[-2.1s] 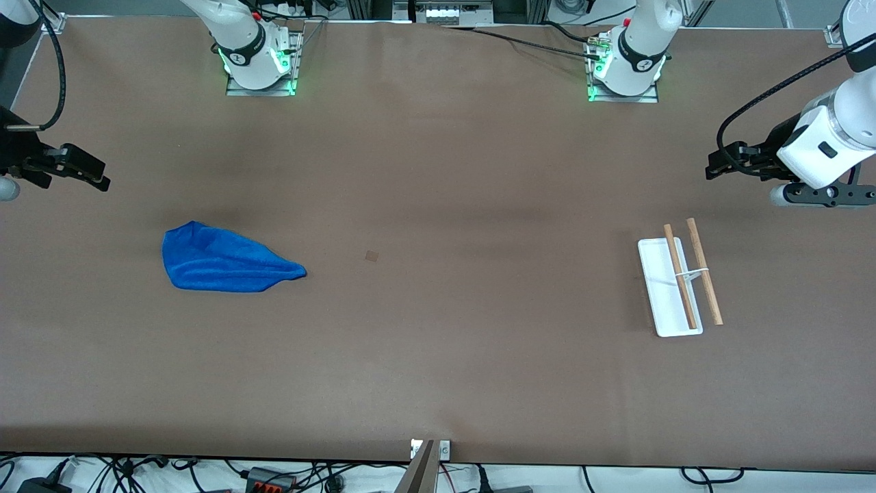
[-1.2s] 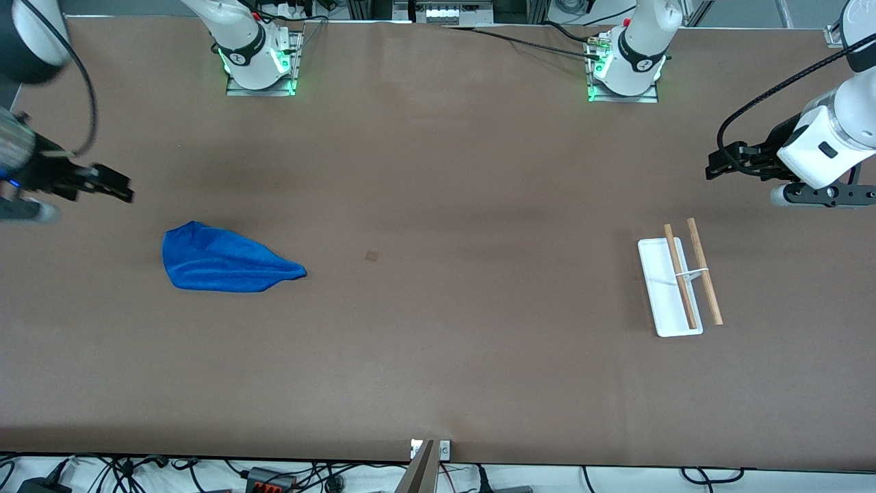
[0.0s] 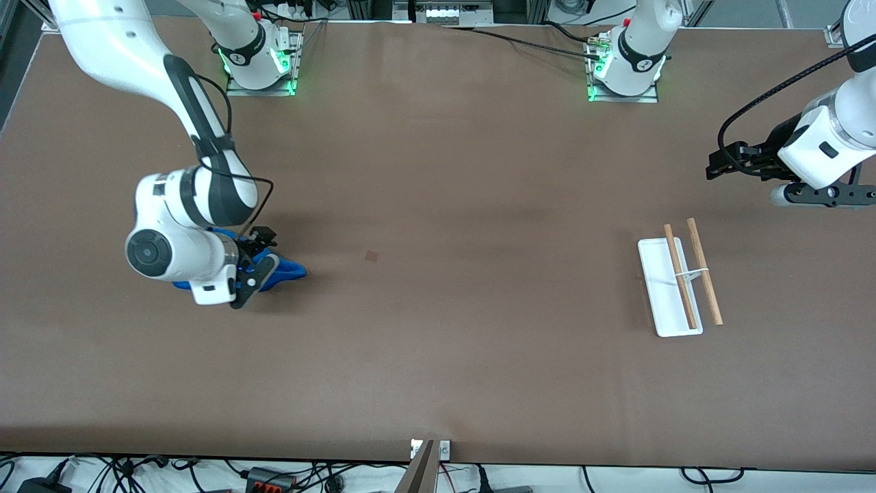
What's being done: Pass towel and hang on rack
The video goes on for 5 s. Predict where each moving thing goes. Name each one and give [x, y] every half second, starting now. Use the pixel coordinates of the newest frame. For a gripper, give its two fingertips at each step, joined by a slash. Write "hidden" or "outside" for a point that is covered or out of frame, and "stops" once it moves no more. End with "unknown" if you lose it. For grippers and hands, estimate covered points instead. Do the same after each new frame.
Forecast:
blue towel: [226, 259] [226, 259] [226, 259] [226, 259] [226, 259] [233, 265] [348, 274] [442, 255] [496, 223] [515, 209] [512, 208]
robot's left gripper: [709, 174]/[759, 176] [709, 174]/[759, 176] [709, 174]/[759, 176] [710, 174]/[759, 176] [710, 174]/[760, 176] [711, 174]/[760, 176] [710, 174]/[759, 176] [704, 185]/[750, 185] [680, 193]/[723, 195] [650, 202]/[686, 222] [602, 213]/[631, 243]
robot's right gripper: [248, 274]/[271, 244] [279, 288]/[292, 255] [289, 290]/[296, 264] [290, 288]/[296, 266] [292, 279]/[293, 276] [293, 277]/[293, 277] [353, 256]/[353, 256] [436, 217]/[436, 216] [517, 182]/[517, 181] [541, 172]/[542, 171] [542, 172]/[542, 171]

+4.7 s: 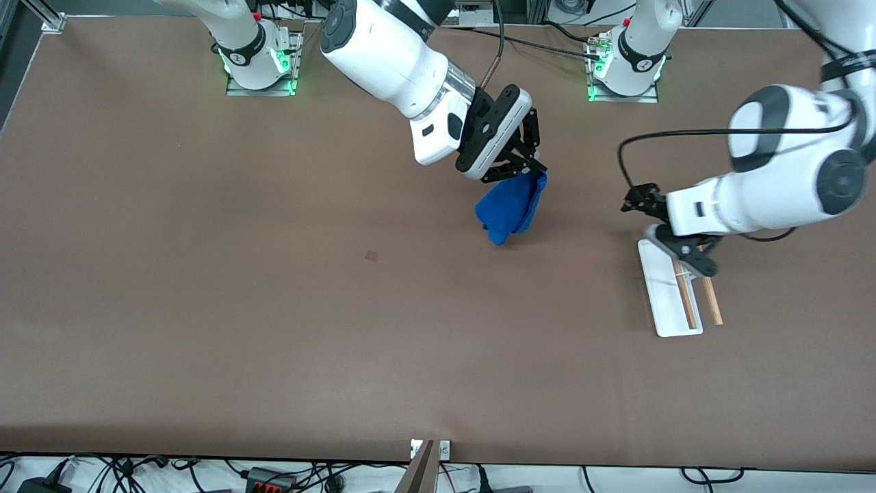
blue towel: [511, 207] [512, 209] [512, 211] [511, 212] [512, 211] [510, 211] [509, 209] [512, 211] [523, 223] [567, 260] [612, 270]
robot's left gripper: [627, 207]/[661, 233] [593, 215]/[617, 248] [568, 208]/[579, 245] [543, 207]/[548, 245] [520, 202]/[524, 241] [511, 206]/[516, 244] [508, 219]/[509, 233] [508, 229]/[508, 231] [524, 235]/[524, 236] [579, 245]/[579, 246] [635, 252]/[635, 253]
robot's right gripper: [541, 172]/[542, 172] [542, 172]/[542, 171] [542, 172]/[542, 171] [542, 172]/[542, 171] [542, 172]/[542, 171] [542, 172]/[542, 171] [542, 172]/[542, 171] [541, 173]/[542, 172] [519, 194]/[533, 176] [411, 237]/[449, 203] [295, 257]/[339, 238]

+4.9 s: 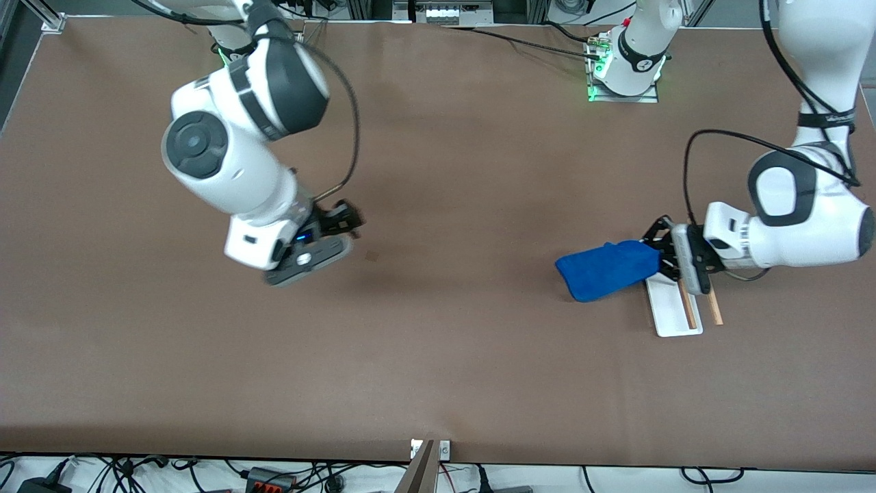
blue towel: [606, 270] [645, 273] [671, 271] [688, 268] [691, 266] [692, 265] [687, 264] stops
robot's left gripper: [628, 251]/[628, 252] [671, 248]/[672, 249] [713, 246]/[714, 247] [721, 252]/[721, 253] [726, 259]/[726, 260] [721, 260]/[722, 261] [716, 254]/[725, 268] [723, 244]/[740, 273] [745, 242]/[762, 272] [768, 232]/[790, 261] [769, 214]/[798, 238]
robot's right gripper: [312, 256]/[356, 234] [214, 262]/[263, 256] [150, 257]/[202, 258] [84, 245]/[135, 250] [33, 224]/[89, 227] [43, 219]/[98, 222] [61, 200]/[114, 203] [58, 196]/[111, 198] [52, 195]/[106, 197] [60, 190]/[115, 191] [58, 182]/[113, 183]

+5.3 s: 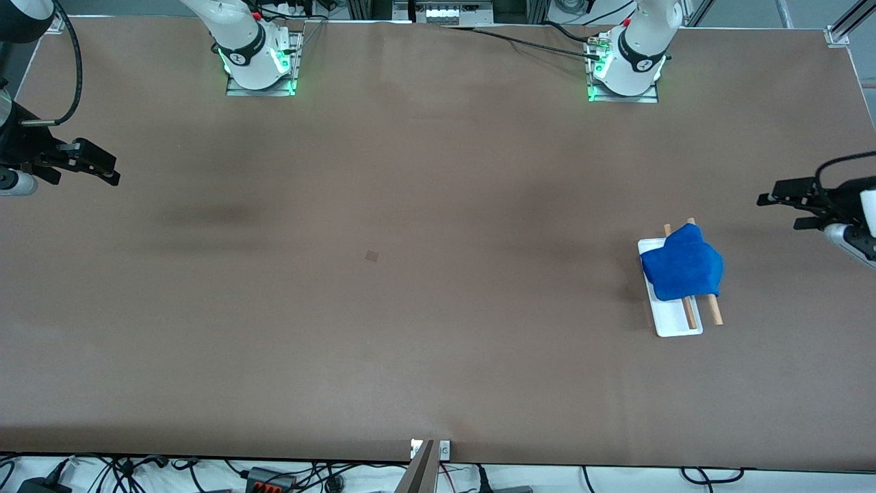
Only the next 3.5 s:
robot's left gripper: [758, 201]/[792, 223] [726, 175]/[766, 192] [701, 164]/[744, 174] [698, 164]/[742, 176] [702, 165]/[746, 179] [709, 171]/[756, 185] [717, 179]/[766, 184] [711, 180]/[760, 183]

